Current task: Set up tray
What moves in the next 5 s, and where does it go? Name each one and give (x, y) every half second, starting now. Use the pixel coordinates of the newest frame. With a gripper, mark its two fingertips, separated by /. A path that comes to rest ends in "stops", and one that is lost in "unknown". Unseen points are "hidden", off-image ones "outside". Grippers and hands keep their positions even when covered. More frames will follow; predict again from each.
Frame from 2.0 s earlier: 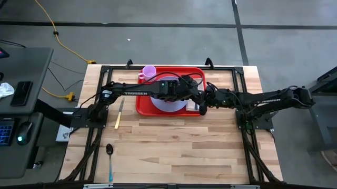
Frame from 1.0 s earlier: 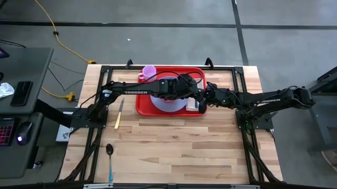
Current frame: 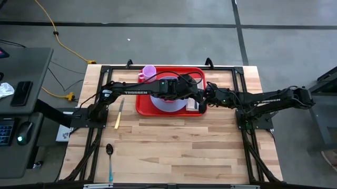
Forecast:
robot's left gripper: (195, 89)/(195, 89) (195, 90)/(195, 90) (193, 94)/(194, 94) (193, 96)/(193, 96) (194, 96)/(194, 96) (193, 90)/(193, 90) (186, 93)/(186, 93) (179, 93)/(180, 94) (164, 89)/(166, 91) (159, 86)/(161, 87) (149, 86)/(151, 87)
robot's right gripper: (192, 96)/(195, 93) (192, 96)/(195, 92) (192, 98)/(194, 94) (192, 99)/(194, 95) (193, 95)/(193, 93) (194, 88)/(194, 88) (198, 88)/(198, 88) (201, 83)/(201, 83) (196, 85)/(196, 85) stops

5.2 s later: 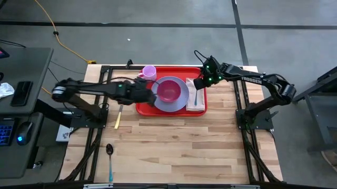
robot's left gripper: (145, 88)/(147, 90) (137, 91)/(139, 92) (135, 92)/(137, 94) stops

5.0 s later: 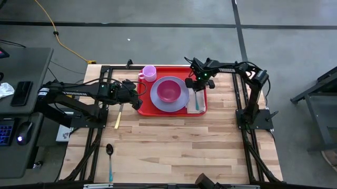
robot's right gripper: (193, 91)/(195, 91) (192, 92)/(195, 92) (194, 87)/(196, 87) (199, 92)/(201, 91) (200, 95)/(201, 93) (198, 95)/(199, 93) (201, 100)/(202, 98) (200, 98)/(201, 96) (198, 95)/(200, 93) stops

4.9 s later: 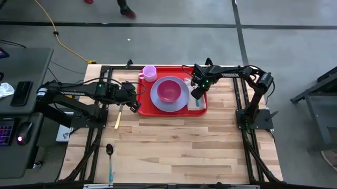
robot's left gripper: (133, 97)/(135, 98) (133, 97)/(135, 98) (134, 97)/(135, 99) (133, 100)/(135, 102) (132, 116)/(133, 117) (125, 139)/(127, 140) (110, 161)/(113, 162) (113, 167)/(115, 167) stops
robot's right gripper: (198, 94)/(200, 93) (200, 96)/(202, 95) (201, 94)/(202, 92) (212, 91)/(213, 89) (221, 98)/(223, 97) (219, 102)/(220, 101) (212, 107)/(213, 105) (212, 106)/(213, 104) (213, 106)/(213, 104) (215, 101)/(215, 99) (210, 103)/(210, 102)

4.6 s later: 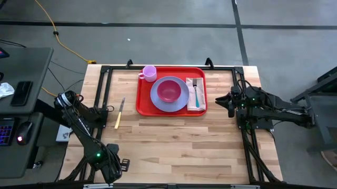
robot's left gripper: (114, 166)/(116, 166) (110, 167)/(112, 168) (101, 167)/(104, 167) (108, 168)/(111, 168) (106, 166)/(109, 166) (107, 164)/(110, 164) (107, 164)/(114, 164) (108, 164)/(114, 164) (107, 162)/(113, 163) (109, 162)/(113, 162) (113, 162)/(113, 162)
robot's right gripper: (215, 101)/(215, 100) (210, 104)/(210, 102) stops

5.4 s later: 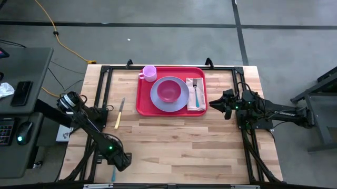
spoon with teal handle: (115, 162) (127, 158) (142, 152) (151, 142) (163, 127) (173, 114) (181, 104) (190, 93) (193, 95) stops
robot's left gripper: (117, 161)/(117, 161) (128, 158)/(128, 158) (141, 153)/(141, 153) (150, 144)/(150, 144) (163, 128)/(163, 128) (177, 111)/(177, 111) (187, 97)/(187, 97) (191, 91)/(191, 91) stops
robot's right gripper: (210, 105)/(209, 103) (210, 105)/(209, 103) (210, 105)/(209, 103) (210, 105)/(209, 103) (210, 105)/(209, 104) (209, 105)/(209, 104) (209, 105)/(209, 104) (209, 103)/(209, 101) (205, 103)/(204, 101) (198, 101)/(198, 98) (193, 100)/(195, 96)

